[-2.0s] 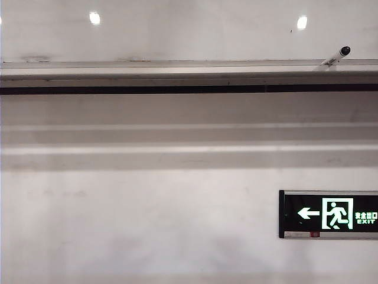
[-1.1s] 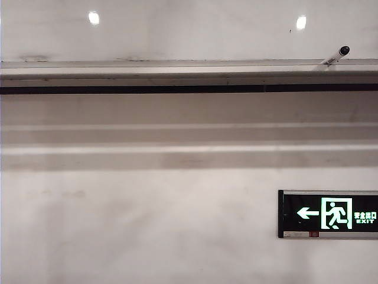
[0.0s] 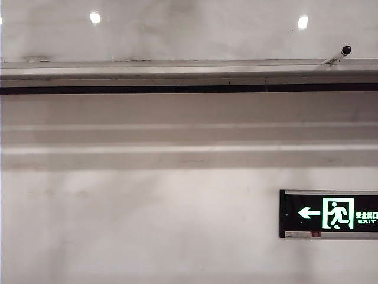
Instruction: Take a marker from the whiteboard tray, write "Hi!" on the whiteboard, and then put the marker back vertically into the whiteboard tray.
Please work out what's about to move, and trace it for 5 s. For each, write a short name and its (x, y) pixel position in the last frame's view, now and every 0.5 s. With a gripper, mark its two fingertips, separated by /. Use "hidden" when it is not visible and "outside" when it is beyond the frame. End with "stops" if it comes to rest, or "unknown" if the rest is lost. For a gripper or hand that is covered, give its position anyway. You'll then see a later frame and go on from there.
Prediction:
robot's right gripper: outside outside outside outside outside outside outside (327, 6)/(356, 11) (317, 35)/(346, 37) (335, 40)/(359, 40) (318, 53)/(344, 54)

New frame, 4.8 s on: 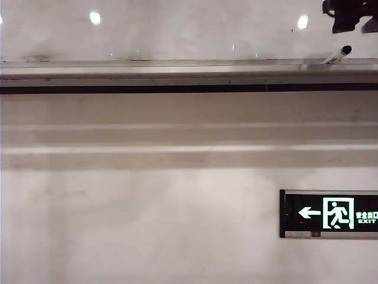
white marker with black ends: (337, 57) (338, 57) (347, 57) (352, 57) (353, 57) (353, 56) (354, 42) hidden hidden hidden hidden
robot's right gripper: (325, 37)/(351, 38) (314, 59)/(339, 60) (324, 64)/(345, 65) (324, 64)/(340, 65) (328, 65)/(336, 65) (329, 65)/(335, 65) (336, 55)/(342, 55) outside outside outside outside

